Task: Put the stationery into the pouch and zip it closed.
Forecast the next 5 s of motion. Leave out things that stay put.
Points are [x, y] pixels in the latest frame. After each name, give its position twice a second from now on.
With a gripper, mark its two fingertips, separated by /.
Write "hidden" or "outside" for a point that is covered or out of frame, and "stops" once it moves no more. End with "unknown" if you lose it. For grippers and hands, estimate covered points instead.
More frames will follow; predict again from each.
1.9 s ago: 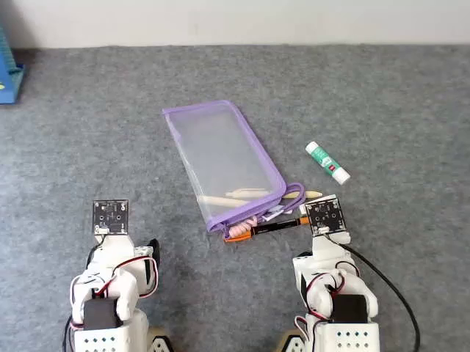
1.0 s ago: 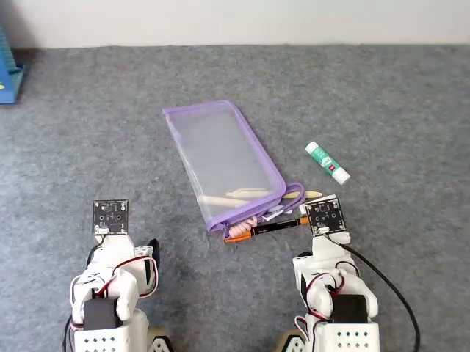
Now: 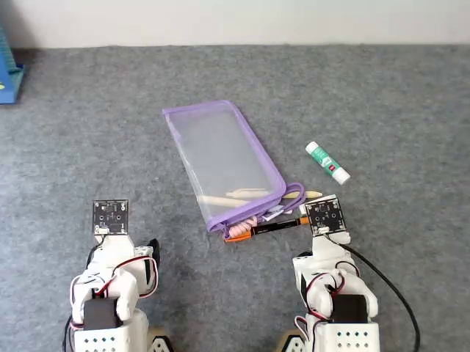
purple mesh zipper pouch: [224, 164] [224, 164] [224, 164] [224, 164] [221, 157] [217, 150] [220, 152] stops
left gripper: [122, 239]/[154, 239] [122, 239]/[154, 239] [122, 239]/[154, 239] [122, 239]/[154, 239] [122, 239]/[154, 239] [122, 239]/[154, 239] [122, 239]/[154, 239] [125, 239]/[157, 239] [129, 238]/[162, 240] [142, 231]/[173, 235] [167, 202]/[197, 208]
right gripper: [307, 252]/[325, 245] [314, 254]/[330, 245] [301, 253]/[320, 235] [276, 241]/[291, 220] [263, 222]/[269, 211] [258, 209]/[261, 203] [264, 214]/[267, 209] [265, 219]/[268, 214] [266, 224]/[269, 219] [264, 216]/[268, 210] [264, 216]/[268, 211]

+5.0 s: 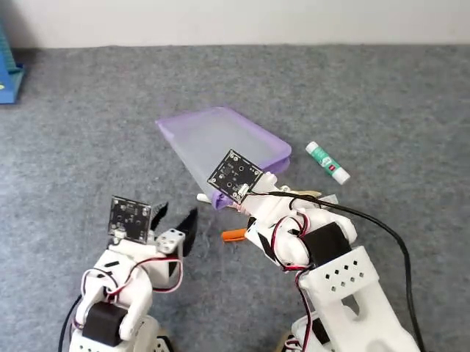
purple mesh zipper pouch: [222, 152] [222, 155] [221, 158] [230, 161] [233, 168] [232, 169] [233, 175] [236, 173] [233, 173] stops
left gripper: [167, 202]/[197, 208] [180, 201]/[209, 209] [185, 198]/[214, 206] [184, 198]/[198, 202] [180, 207]/[187, 210] [179, 209]/[191, 214] [178, 219]/[196, 225] [179, 214]/[208, 223] [179, 213]/[184, 216] [159, 214]/[177, 215] [138, 215]/[169, 214]
right gripper: [264, 216]/[268, 211] [262, 220]/[266, 214] [260, 222]/[264, 217] [264, 225]/[267, 220] [286, 223]/[290, 218] [303, 226]/[307, 221] [294, 235]/[298, 230] [292, 235]/[297, 230] [292, 235]/[297, 230] [272, 234]/[280, 222] [252, 234]/[264, 214]

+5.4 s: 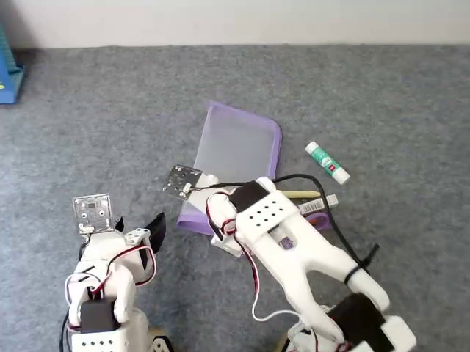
purple mesh zipper pouch: [232, 171] [233, 161] [233, 164] [232, 166] [231, 164] [228, 156] stops
left gripper: [122, 216]/[163, 213] [122, 216]/[163, 213] [122, 216]/[163, 213] [122, 216]/[163, 213] [122, 216]/[163, 212] [136, 211]/[178, 211] [141, 200]/[184, 203] [143, 193]/[186, 196] [139, 191]/[177, 194] [134, 188]/[169, 190] [139, 180]/[175, 182]
right gripper: [236, 233]/[250, 208] [239, 227]/[254, 202] [245, 235]/[262, 211] [250, 243]/[268, 220] [254, 249]/[267, 235] [261, 212]/[266, 206] [262, 198]/[266, 193] stops

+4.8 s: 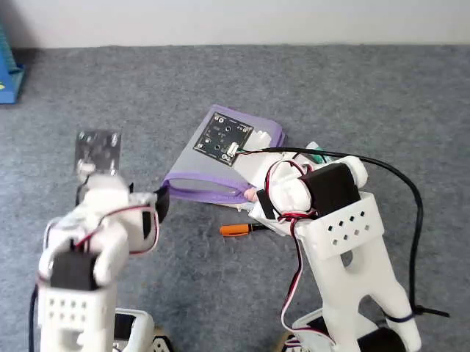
purple mesh zipper pouch: [225, 157] [225, 157] [223, 155] [207, 161] [193, 168] [180, 173] [167, 176] [164, 177] stops
green and white glue stick: [328, 163] [328, 163] [328, 163] hidden hidden hidden [328, 163] [328, 163] [328, 163] [325, 157] [315, 156]
left gripper: [132, 183]/[167, 185] [149, 176]/[187, 178] [166, 175]/[186, 176] [153, 183]/[159, 185] [136, 182]/[142, 183] [124, 183]/[130, 184] [115, 186]/[120, 186] [111, 187]/[117, 187] stops
right gripper: [264, 197]/[269, 192] [264, 197]/[269, 192] [264, 198]/[268, 193] [268, 184]/[272, 179] [279, 175]/[283, 170] [300, 167]/[313, 157] [326, 161]/[351, 143] [311, 161]/[338, 142] [312, 167]/[338, 153] [314, 161]/[332, 149] [309, 160]/[320, 150]

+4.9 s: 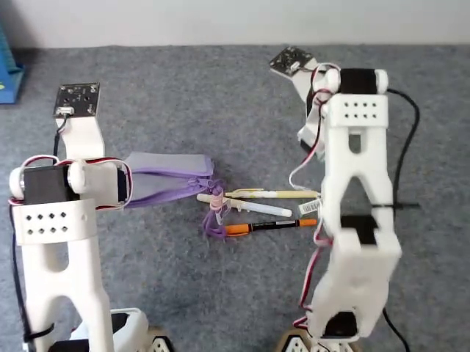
purple mesh zipper pouch: [164, 178] [164, 178] [160, 161] [161, 150] [162, 147] [163, 147] [162, 146] [159, 145] [155, 144] [154, 146] [153, 148]
green and white glue stick: [322, 153] [285, 170] [231, 135] [167, 108] [148, 123] [147, 132] [146, 137] [144, 145] [142, 153] [144, 151] [145, 149]
left gripper: [111, 189]/[117, 189] [111, 189]/[117, 189] [109, 166]/[115, 166] [111, 156]/[117, 156] [112, 154]/[117, 154] [113, 154]/[119, 154] [113, 152]/[119, 152] [109, 148]/[114, 148] [104, 144]/[110, 144] [104, 147]/[109, 146] [103, 149]/[109, 148]
right gripper: [316, 156]/[328, 147] [281, 175]/[292, 164] [220, 129]/[241, 126] [154, 106]/[176, 99] [135, 123]/[155, 112] [135, 132]/[154, 120] [164, 134]/[183, 124] [231, 131]/[255, 129] [299, 128]/[327, 134] [298, 148]/[329, 150] [296, 167]/[330, 166]

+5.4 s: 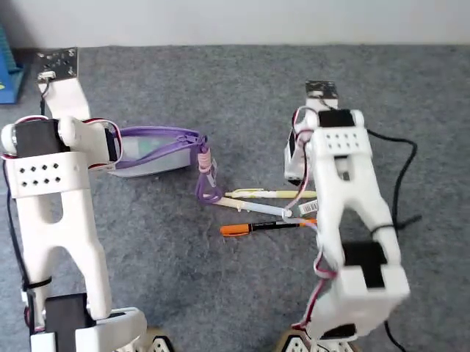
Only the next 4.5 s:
eraser in barcode sleeve: [319, 205] [319, 204] [319, 204] [315, 196] [311, 187] [268, 164] [226, 140] [184, 117] [143, 125] hidden
right gripper: [295, 183]/[332, 178] [305, 197]/[339, 198] [311, 198]/[342, 199] [311, 186]/[325, 198] [305, 178]/[319, 188] [261, 160]/[278, 163] [218, 141]/[237, 137] [174, 122]/[197, 112] [134, 132]/[153, 119] [134, 133]/[150, 121]

